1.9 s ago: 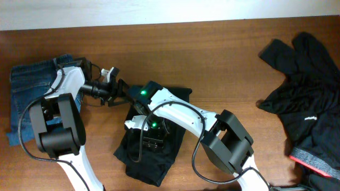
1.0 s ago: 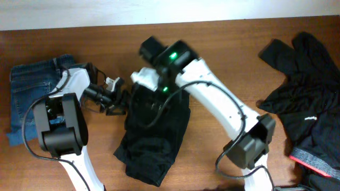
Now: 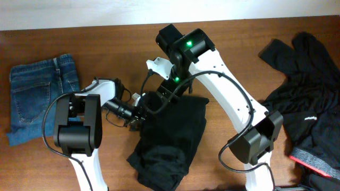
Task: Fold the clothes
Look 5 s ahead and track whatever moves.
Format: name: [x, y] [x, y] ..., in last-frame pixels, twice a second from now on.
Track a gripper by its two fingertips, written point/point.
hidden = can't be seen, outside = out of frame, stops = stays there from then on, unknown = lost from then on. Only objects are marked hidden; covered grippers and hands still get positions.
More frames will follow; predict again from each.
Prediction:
folded black garment: [171, 141] [176, 142] [181, 143] [120, 108] [59, 72] [22, 50] hidden hidden [6, 100] [22, 93] [34, 87]
robot's left gripper: [151, 130]/[161, 123] [162, 137]/[168, 134] [167, 133]/[167, 133] [141, 88]/[142, 88] [67, 43]/[69, 43] outside outside outside [10, 84]/[12, 83] [39, 79]/[41, 78] [65, 74]/[88, 73]
robot's right gripper: [165, 104]/[176, 88] [165, 104]/[176, 88] [172, 82]/[189, 66] [213, 61]/[239, 52] [221, 57]/[247, 50] stops

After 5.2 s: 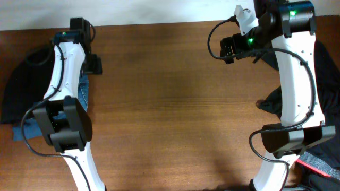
folded black garment: [37, 84] [40, 82] [40, 82] [43, 82] [46, 83] stops
robot's left gripper: [69, 72]/[94, 71] [22, 41]/[26, 40] [4, 83]/[4, 83] [44, 114]/[44, 114] [47, 111]/[55, 111] [37, 61]/[54, 57] [40, 52]/[57, 50] [48, 68]/[70, 69] [58, 42]/[87, 39] [81, 48]/[106, 44] [61, 44]/[94, 41]
robot's right gripper: [221, 57]/[248, 50] [221, 57]/[248, 50] [221, 57]/[248, 50] [221, 57]/[248, 50] [221, 57]/[248, 50] [221, 57]/[248, 50] [221, 57]/[248, 50] [221, 57]/[248, 50] [220, 47]/[247, 40] [223, 35]/[250, 27] [246, 42]/[279, 37]

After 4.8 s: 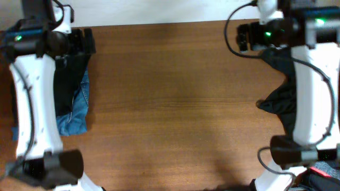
robot's left gripper: [64, 45]/[95, 41] [77, 58]/[108, 57] [76, 86]/[108, 85] [77, 106]/[109, 105] stops
robot's right gripper: [237, 40]/[267, 35] [256, 49]/[293, 44] [258, 63]/[295, 58] [252, 103]/[286, 99] [248, 118]/[279, 115] [245, 116]/[276, 114] [243, 116]/[273, 113] [242, 121]/[271, 119] [248, 111]/[277, 113] [241, 115]/[269, 114] [240, 115]/[269, 114]

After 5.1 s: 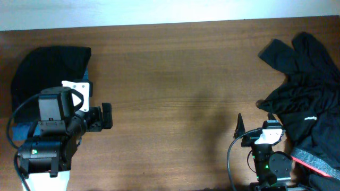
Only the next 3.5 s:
robot's left gripper: [78, 107]/[110, 106] [78, 107]/[110, 106] [82, 120]/[113, 120] [84, 118]/[114, 119] [82, 123]/[112, 122] stops

